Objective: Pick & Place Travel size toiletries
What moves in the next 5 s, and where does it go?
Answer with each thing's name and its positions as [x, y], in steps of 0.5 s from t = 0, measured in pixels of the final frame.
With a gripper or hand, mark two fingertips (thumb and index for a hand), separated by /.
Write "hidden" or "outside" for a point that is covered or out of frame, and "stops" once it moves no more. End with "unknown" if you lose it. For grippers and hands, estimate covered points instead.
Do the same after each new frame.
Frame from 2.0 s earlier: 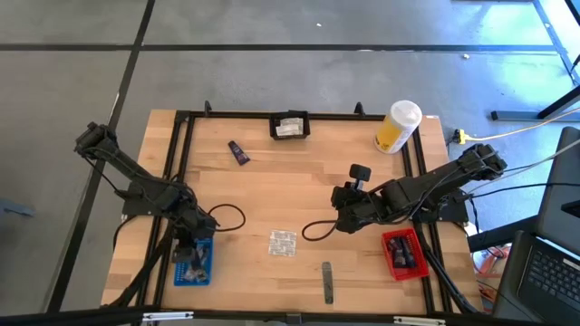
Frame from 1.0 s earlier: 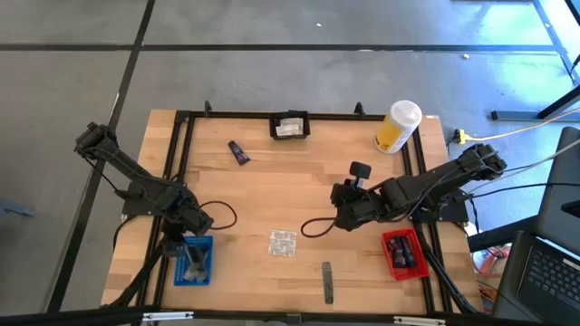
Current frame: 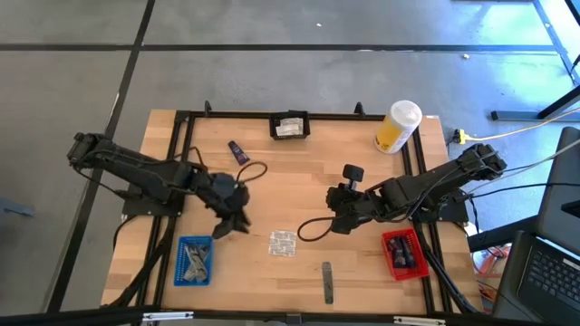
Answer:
robot's left gripper: [246, 228]/[245, 234] [268, 210]/[266, 218] [274, 223]/[273, 230] [282, 227]/[280, 234] [283, 228]/[282, 235] [281, 229]/[280, 236] [279, 231]/[278, 237] [280, 236]/[280, 236] [281, 240]/[281, 240] [285, 240]/[285, 240] [279, 247]/[278, 250]
robot's right gripper: [328, 196]/[328, 192] [317, 208]/[318, 203] [316, 217]/[316, 213] [317, 213]/[318, 208] [318, 213]/[318, 208] [318, 213]/[318, 208] [318, 213]/[319, 209] [319, 213]/[319, 209] [319, 212]/[320, 208] [325, 223]/[326, 219] [325, 242]/[325, 235]

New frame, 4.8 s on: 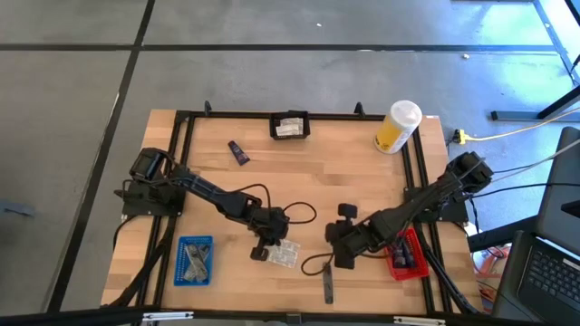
white printed packet: [284, 253] [284, 253] [284, 253] [284, 253] [284, 253] [284, 253] [285, 252] [287, 250] [289, 248] [291, 246] [293, 244]
robot's left gripper: [280, 244]/[280, 244] [280, 244]/[278, 251] [280, 244]/[278, 251] [281, 243]/[278, 250] [280, 243]/[278, 250] [282, 247]/[276, 259] [279, 254]/[274, 267] [281, 251]/[278, 261] [280, 251]/[280, 252] stops
robot's right gripper: [330, 238]/[331, 232] [325, 229]/[326, 221] [328, 226]/[328, 219] [330, 234]/[330, 229] [328, 235]/[327, 231] [326, 234]/[326, 230] [326, 232]/[326, 231] [326, 232]/[326, 231] [326, 232]/[326, 231] [324, 230]/[324, 228] [314, 245]/[314, 238]

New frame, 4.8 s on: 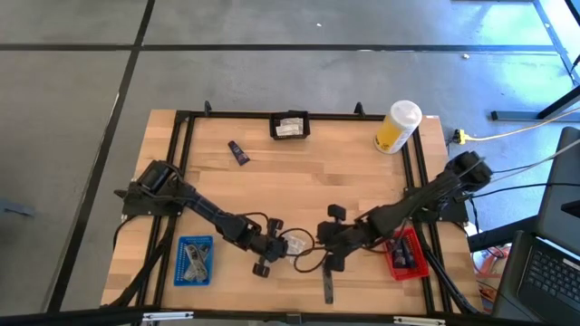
white printed packet: [292, 245] [294, 242] [297, 239] [299, 236] [301, 239] [302, 240] [301, 234] [296, 202] [292, 162] [289, 122] [290, 125]
robot's left gripper: [282, 252]/[282, 252] [282, 251]/[282, 251] [283, 251]/[283, 251] [290, 241]/[290, 241] [290, 245]/[290, 245] [290, 246]/[290, 246] [286, 234]/[284, 243] [285, 197]/[285, 208] [283, 175]/[284, 185] [276, 166]/[277, 176] [276, 165]/[277, 175]
robot's right gripper: [317, 241]/[317, 237] [311, 247]/[312, 237] [308, 245]/[309, 237] [309, 241]/[311, 232] [307, 240]/[309, 232] [310, 237]/[310, 237] [310, 234]/[310, 234] [305, 201]/[305, 201] [306, 149]/[306, 149] [303, 121]/[303, 121] [300, 121]/[300, 121]

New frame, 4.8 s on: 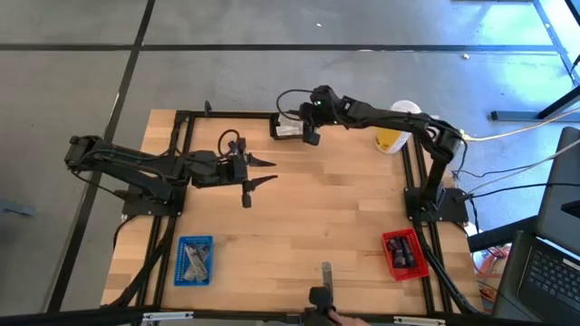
hand on the right: [328, 322]/[330, 312] [328, 317]/[330, 307] [325, 309]/[331, 300] [324, 316]/[329, 305] outside outside outside outside outside outside outside
robot's left gripper: [276, 165]/[277, 175] [276, 165]/[277, 175] [276, 165]/[277, 175] [276, 165]/[277, 175] [276, 167]/[277, 176] [276, 168]/[277, 177] [261, 170]/[263, 178] [238, 146]/[242, 155] [237, 136]/[239, 147] [230, 143]/[227, 154] [228, 141]/[224, 152]
robot's right gripper: [300, 119]/[300, 119] [301, 123]/[301, 123] [302, 124]/[303, 121] [299, 124]/[302, 113] [301, 132]/[302, 129] [325, 153]/[325, 152] [340, 162]/[340, 162] stops

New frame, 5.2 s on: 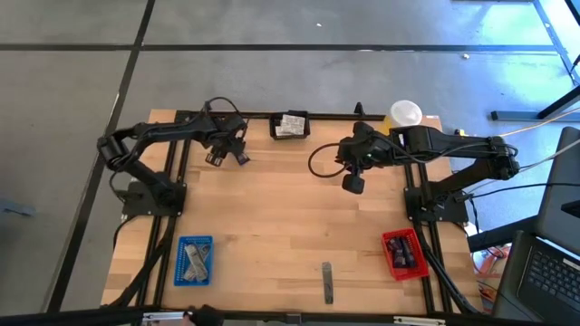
dark purple tube: [238, 153] [238, 153] [240, 154] [242, 153] [242, 155] [242, 156] [242, 156] [246, 160] [256, 175] [273, 194] [285, 200]
hand on the left: [194, 324]/[187, 315] [202, 321]/[195, 306] [203, 324]/[196, 313] outside outside outside outside outside outside outside outside
robot's left gripper: [229, 140]/[225, 150] [232, 138]/[228, 147] [234, 145]/[229, 154] [232, 152]/[229, 159] [233, 153]/[230, 160] [233, 154]/[230, 161] [233, 155]/[230, 162] [235, 158]/[234, 165] [248, 176]/[247, 182] [267, 196]/[263, 202] [280, 203]/[275, 210]
robot's right gripper: [336, 161]/[337, 158] [336, 160]/[336, 159] [336, 160]/[336, 159] [336, 161]/[337, 158] [336, 162]/[337, 157] [335, 163]/[337, 156] [335, 164]/[337, 155] [332, 163]/[334, 153] [331, 175]/[332, 166] [326, 190]/[326, 183] [321, 190]/[320, 183]

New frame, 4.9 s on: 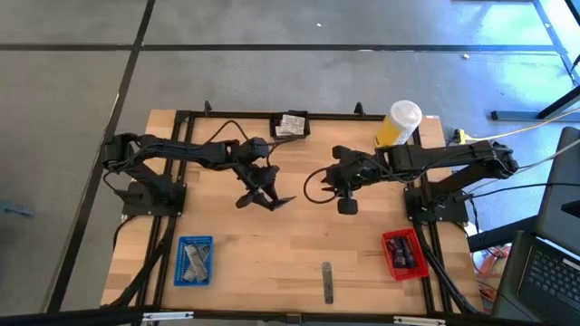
dark purple tube: [283, 202] [294, 193] [295, 193] [295, 193] [295, 193] [295, 193] hidden hidden hidden [416, 266] [413, 266]
robot's left gripper: [277, 203]/[272, 210] [293, 195]/[288, 202] [295, 194]/[289, 201] [294, 194]/[289, 202] [294, 194]/[289, 202] [299, 187]/[293, 200] [299, 171]/[294, 187] [299, 165]/[296, 182] stops
robot's right gripper: [322, 190]/[322, 183] [309, 192]/[308, 183] [301, 191]/[300, 183] [301, 189]/[301, 185] [301, 187]/[301, 187] [305, 186]/[305, 186] [333, 197]/[333, 197] [355, 222]/[355, 222] [394, 256]/[394, 256] [416, 254]/[416, 254] [418, 248]/[418, 248]

